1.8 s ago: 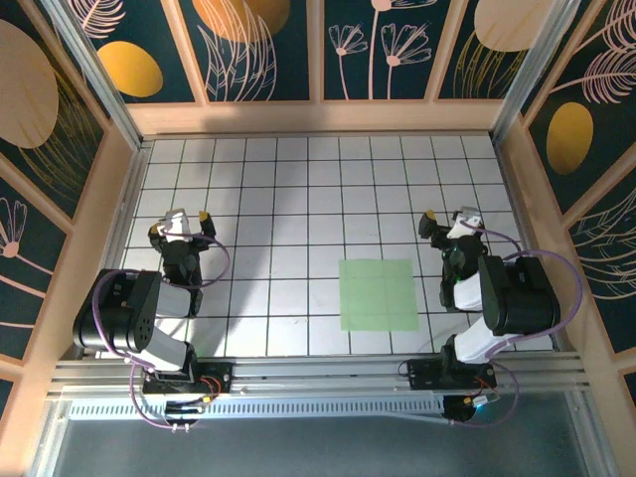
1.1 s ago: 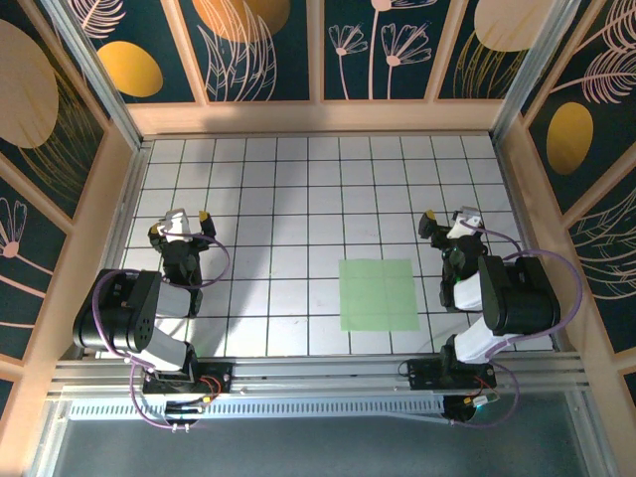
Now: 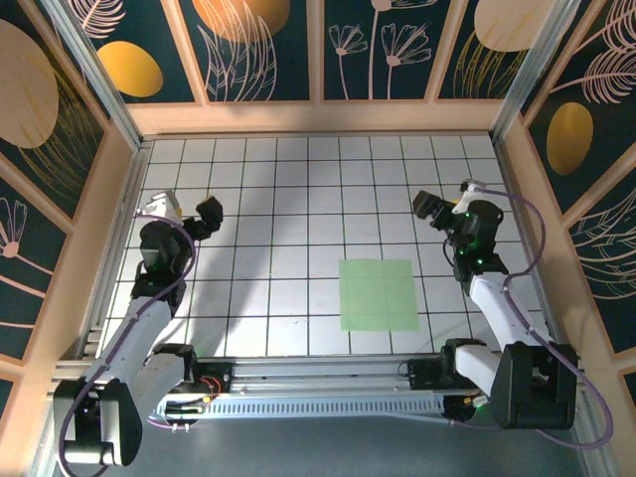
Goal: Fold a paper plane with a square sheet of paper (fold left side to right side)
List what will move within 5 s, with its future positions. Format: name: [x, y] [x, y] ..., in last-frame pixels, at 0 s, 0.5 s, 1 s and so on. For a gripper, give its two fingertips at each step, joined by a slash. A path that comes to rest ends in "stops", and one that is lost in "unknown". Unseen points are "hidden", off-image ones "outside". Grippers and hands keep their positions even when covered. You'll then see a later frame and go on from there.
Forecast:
green square paper: [379, 295] [379, 295] [369, 289] [347, 272] [330, 261] [326, 260] [326, 260] [324, 262] [320, 263] [316, 265] [319, 259]
robot's left gripper: [180, 208]/[210, 197] [239, 251]/[262, 240] [262, 260]/[286, 250] [255, 250]/[280, 240] [254, 252]/[279, 242] [270, 259]/[286, 252] [296, 273]/[302, 271] [296, 277]/[302, 275] [298, 275]/[303, 273] [299, 273]/[305, 270] [297, 270]/[305, 266]
robot's right gripper: [422, 193]/[451, 202] [367, 257]/[390, 263] [342, 285]/[365, 288] [320, 263]/[341, 267] [297, 254]/[318, 257] [317, 236]/[345, 238] [325, 227]/[356, 226] [326, 235]/[356, 233] [320, 247]/[349, 242] [319, 255]/[339, 251] [321, 255]/[331, 253]

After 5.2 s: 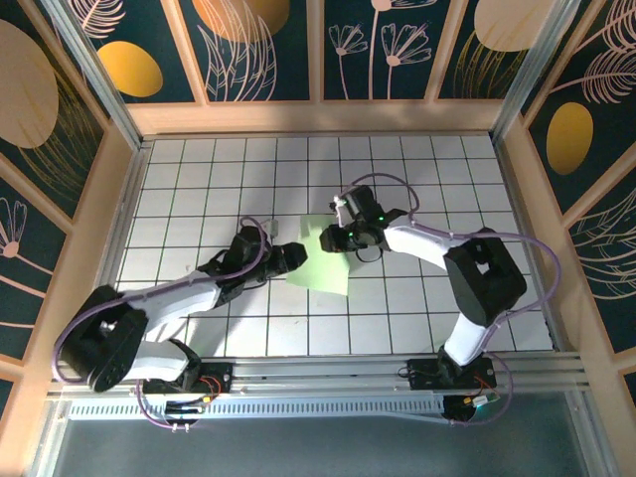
green square paper: [321, 254] [348, 228] [333, 225] [327, 228] [326, 228] [323, 244] [321, 260] [320, 266] [321, 263] [325, 262] [328, 263]
robot's left gripper: [290, 257]/[304, 252] [266, 228]/[286, 227] [287, 215]/[300, 225] [302, 217]/[305, 224] [303, 221]/[303, 221] [304, 241]/[304, 241] [300, 259]/[300, 259] [298, 260]/[298, 260] [298, 256]/[306, 253] [308, 249]/[320, 244] [319, 251]/[329, 246]
robot's right gripper: [323, 245]/[331, 244] [335, 218]/[339, 216] [334, 223]/[335, 220] [330, 227]/[330, 223] [334, 220]/[337, 215] [349, 219]/[361, 217] [357, 240]/[361, 242] [348, 259]/[348, 259] stops

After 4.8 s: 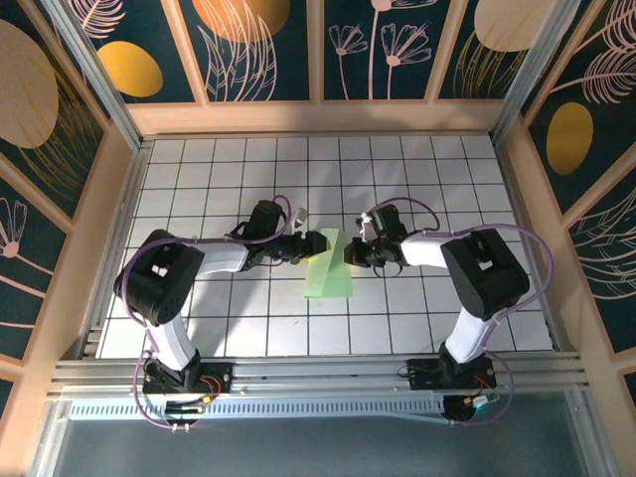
robot's left gripper: [318, 253]/[329, 248] [321, 250]/[325, 249] [322, 250]/[322, 250] [322, 250]/[322, 250] [313, 241]/[321, 239] [304, 255]/[317, 252] [310, 259]/[321, 256] stops
robot's right gripper: [345, 259]/[345, 259] [343, 257]/[343, 257] [339, 244]/[351, 248] [329, 256]/[335, 259] [335, 255]/[335, 255] [337, 261]/[337, 261] [338, 262]/[339, 262] [338, 262]/[340, 263] [347, 245]/[357, 248] [361, 238]/[373, 242] [362, 240]/[374, 244]

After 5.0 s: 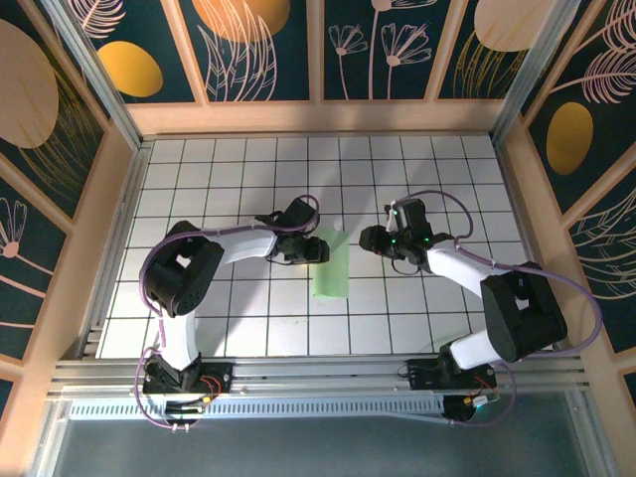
robot's left gripper: [311, 260]/[325, 259] [311, 260]/[325, 259] [311, 260]/[326, 259] [312, 260]/[325, 259] [312, 260]/[325, 259] [311, 259]/[325, 259] [302, 251]/[322, 251] [325, 247]/[327, 247] [322, 261]/[322, 261] [314, 262]/[314, 262] [305, 255]/[305, 255]
robot's right gripper: [362, 240]/[374, 244] [362, 243]/[374, 247] [360, 244]/[372, 247] [356, 249]/[363, 251] [342, 266]/[342, 266] stops

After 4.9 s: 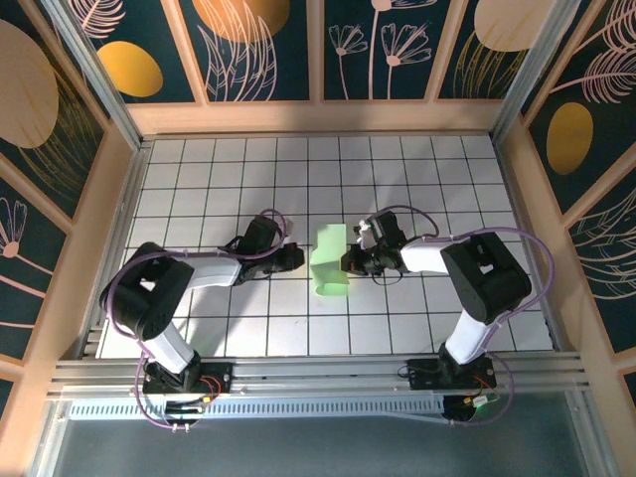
robot's left gripper: [303, 258]/[303, 258] [321, 263]/[321, 263] [320, 265]/[320, 265] [320, 264]/[320, 264] [321, 265]/[321, 265] [319, 266]/[319, 266] [310, 281]/[310, 281] [317, 265]/[317, 265] [319, 275]/[319, 275] [316, 286]/[316, 286] [317, 293]/[317, 293]
robot's right gripper: [341, 268]/[342, 268] [341, 269]/[341, 269] [341, 268]/[341, 268] [336, 258]/[336, 258] [323, 253]/[323, 253] stops

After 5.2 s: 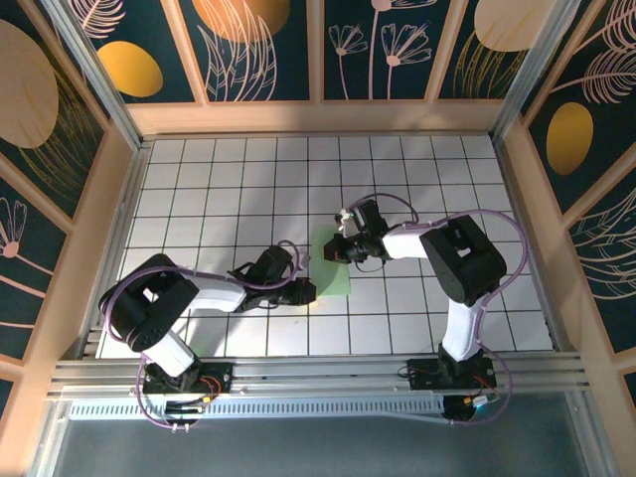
robot's left gripper: [316, 296]/[316, 296] [317, 284]/[317, 284] [315, 273]/[315, 273] [318, 277]/[318, 277] [320, 278]/[320, 278] [322, 279]/[322, 279] [322, 279]/[322, 279] [322, 265]/[322, 265] [321, 264]/[321, 264] [321, 261]/[321, 261] [318, 243]/[318, 243]
robot's right gripper: [325, 257]/[325, 257] [325, 257]/[325, 257] [325, 257]/[325, 257] [324, 257]/[324, 257] [327, 253]/[327, 253] [339, 278]/[339, 278] [336, 284]/[336, 284] stops

